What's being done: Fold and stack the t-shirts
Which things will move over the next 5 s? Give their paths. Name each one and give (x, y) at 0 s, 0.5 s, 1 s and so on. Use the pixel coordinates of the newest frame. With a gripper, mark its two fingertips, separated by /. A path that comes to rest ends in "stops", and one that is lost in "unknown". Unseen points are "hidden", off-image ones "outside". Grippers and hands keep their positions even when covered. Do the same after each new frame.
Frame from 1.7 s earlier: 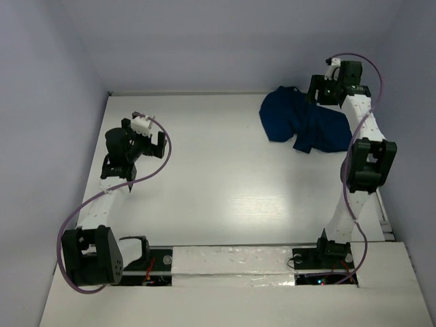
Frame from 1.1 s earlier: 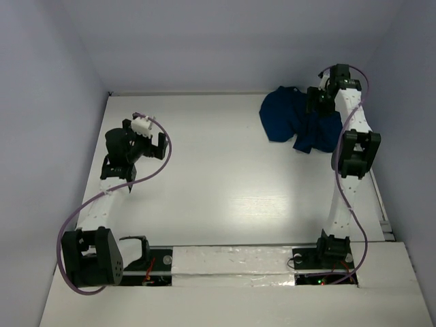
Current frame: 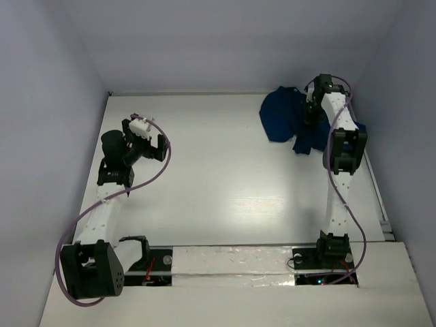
blue Mickey Mouse t-shirt: (307, 123) (301, 148) (294, 174) (289, 195) (287, 182) (287, 178) stops
robot's left gripper: (146, 131)/(169, 142) (149, 134)/(171, 145) (150, 137)/(172, 148) (179, 139)/(192, 160) (211, 148)/(220, 170) (263, 162)/(270, 182) (292, 178)/(303, 189) (295, 184)/(307, 192) (288, 182)/(301, 191) (280, 168)/(294, 175) (277, 168)/(292, 174)
robot's right gripper: (306, 129)/(306, 129) (319, 95)/(319, 95) (345, 71)/(345, 71) (310, 81)/(310, 81) (293, 115)/(293, 115) (308, 114)/(308, 114) (311, 114)/(311, 114) (309, 119)/(309, 119) (308, 119)/(308, 119) stops

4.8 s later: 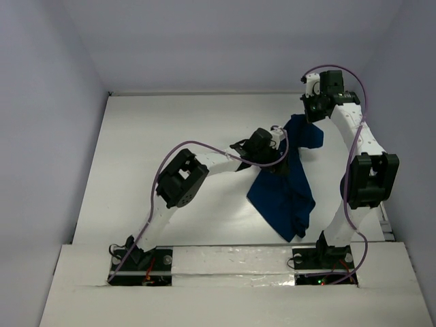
blue Mickey Mouse t-shirt: (287, 178) (287, 178) (287, 178) (286, 178) (278, 168) (260, 144) (271, 132) (282, 136) (275, 151) (262, 152) (251, 159)
robot's left gripper: (275, 167)/(289, 173) (281, 168)/(294, 174) (286, 174)/(297, 179) (289, 175)/(290, 175) (240, 120)/(241, 120) (232, 108)/(233, 109) (233, 77)/(234, 78) (219, 88)/(219, 91) (220, 116)/(221, 119) (201, 130)/(201, 131) (184, 137)/(185, 138)
robot's right gripper: (306, 119)/(306, 119) (305, 121)/(305, 121) (304, 122)/(304, 122) (304, 122)/(304, 122) (320, 117)/(320, 117) (316, 138)/(316, 138) (336, 106)/(336, 106) (384, 102)/(384, 102) (339, 71)/(339, 71) (274, 90)/(274, 90) (263, 114)/(266, 112)

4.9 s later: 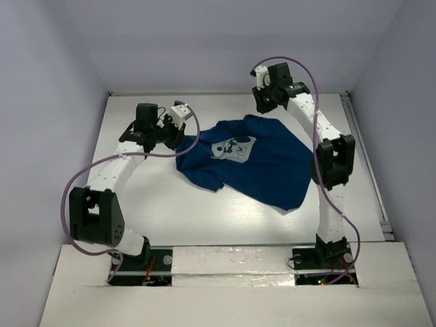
blue Mickey Mouse t-shirt: (251, 159) (251, 159) (251, 159) (251, 158) (251, 158) (250, 158) (248, 156) (246, 153) stops
robot's left gripper: (185, 137)/(186, 138) (182, 135)/(183, 136) (183, 136)/(184, 137) (181, 134)/(182, 134) (181, 128)/(183, 128) (178, 125)/(187, 129) (179, 141)/(189, 152) (191, 173)/(197, 186) (198, 170)/(205, 186) (205, 171)/(212, 188) (209, 179)/(215, 197)
robot's right gripper: (258, 110)/(260, 108) (287, 166)/(289, 164) (285, 195)/(287, 191) (285, 209)/(287, 200) (283, 214)/(285, 204) (288, 205)/(288, 205) (288, 201)/(288, 201) (287, 182)/(287, 182) (300, 156)/(300, 156) (298, 159)/(298, 159) (297, 159)/(297, 159)

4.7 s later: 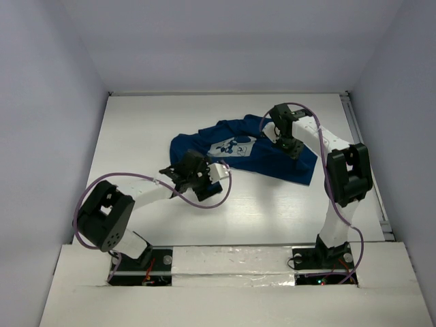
blue Mickey Mouse t-shirt: (245, 151) (245, 151) (245, 150) (247, 147) (243, 157) (245, 164) (247, 165) (247, 165) (246, 164) (245, 168) (242, 168)
robot's left gripper: (206, 175)/(212, 193) (210, 179)/(216, 195) (209, 183)/(210, 185) (202, 155)/(204, 158) (187, 155)/(188, 158) (193, 202)/(194, 210) (196, 197)/(197, 210) (201, 194)/(202, 207) (204, 201)/(205, 202) (201, 174)/(202, 175) (175, 148)/(175, 150)
robot's right gripper: (297, 159)/(297, 159) (297, 161)/(297, 161) (297, 161)/(297, 161) (302, 156)/(302, 156) (312, 166)/(312, 166) (306, 178)/(306, 178) (302, 167)/(302, 167) (302, 167)/(302, 167) (301, 166)/(301, 166) (302, 164)/(302, 164) (316, 156)/(316, 156)

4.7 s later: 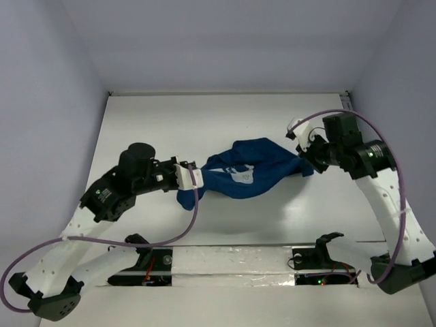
blue Mickey Mouse t-shirt: (245, 170) (240, 168) (234, 165) (226, 148) (221, 142) (223, 148) (227, 167) (232, 186) (227, 132) (221, 96) (222, 143)
robot's left gripper: (192, 168)/(192, 170) (162, 129)/(163, 131) (179, 99)/(180, 101) (167, 46)/(169, 47) (154, 77)/(155, 78) (172, 136)/(173, 138) (149, 166)/(150, 168) (177, 136)/(177, 137) (171, 66)/(172, 67) (160, 83)/(162, 85) (184, 171)/(185, 172)
robot's right gripper: (305, 161)/(305, 161) (323, 152)/(323, 152) (287, 112)/(287, 112) (295, 62)/(295, 62) (294, 108)/(294, 108) (293, 137)/(293, 137) (323, 151)/(323, 151) (284, 131)/(284, 131) (292, 73)/(292, 73) (297, 99)/(297, 99) (291, 160)/(291, 160)

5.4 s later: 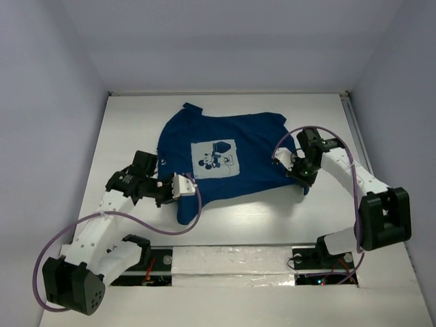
blue Mickey Mouse t-shirt: (226, 157) (232, 164) (231, 170) (232, 171) (232, 171) (230, 168) (228, 164) (225, 160) stops
robot's left gripper: (181, 196)/(181, 198) (175, 204)/(175, 206) (171, 204)/(170, 210) (180, 174)/(180, 178) (191, 160)/(192, 161) (188, 155)/(188, 155) (189, 138)/(190, 138) (189, 134)/(191, 136) (178, 117)/(184, 123) (142, 150)/(144, 151) (134, 156)/(136, 156)
robot's right gripper: (300, 186)/(300, 186) (306, 198)/(306, 198) (301, 193)/(303, 187) (293, 173)/(294, 169) (275, 153)/(275, 153) (272, 157)/(272, 157) (270, 146)/(270, 146) (269, 150)/(269, 150) (243, 183)/(243, 183) (207, 187)/(207, 187) (189, 208)/(189, 208)

